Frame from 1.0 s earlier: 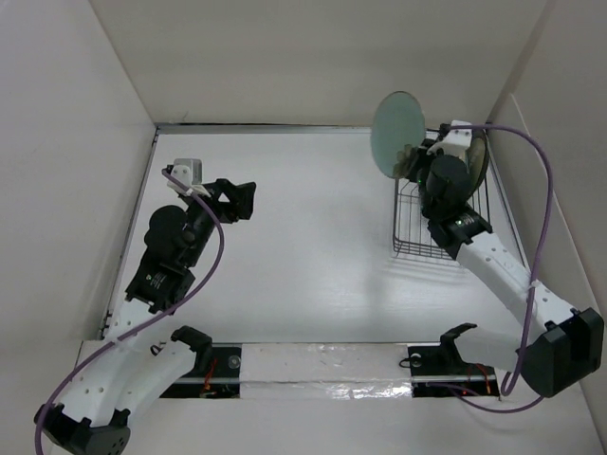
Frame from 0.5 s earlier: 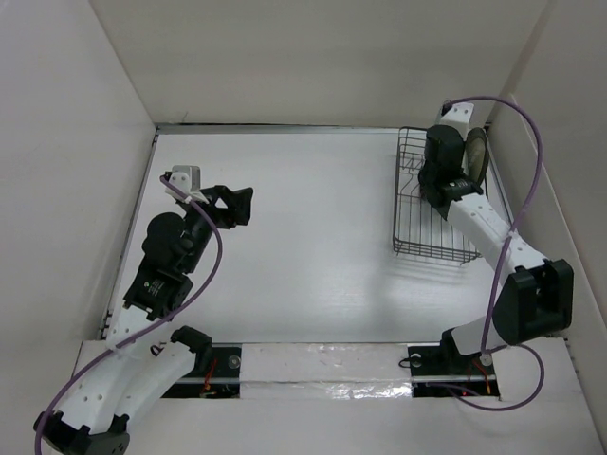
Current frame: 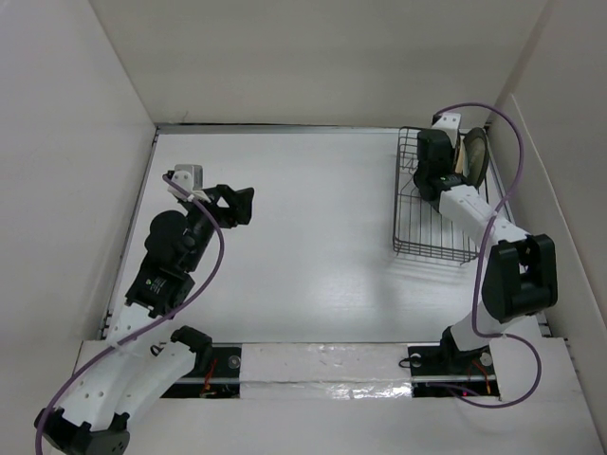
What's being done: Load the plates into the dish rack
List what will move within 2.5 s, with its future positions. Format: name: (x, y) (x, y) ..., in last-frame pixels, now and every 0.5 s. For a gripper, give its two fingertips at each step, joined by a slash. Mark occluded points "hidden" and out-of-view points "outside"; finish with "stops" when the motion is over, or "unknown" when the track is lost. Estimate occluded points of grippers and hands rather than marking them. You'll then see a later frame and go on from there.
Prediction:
pale green plate: (432, 157) (440, 136) (429, 150) (422, 159) (418, 168) (421, 166)
robot's right gripper: (443, 160)/(445, 160) (456, 142)/(458, 142) (443, 155)/(445, 156) (429, 169)/(430, 170) (420, 142)/(451, 154) (350, 150)/(350, 150)

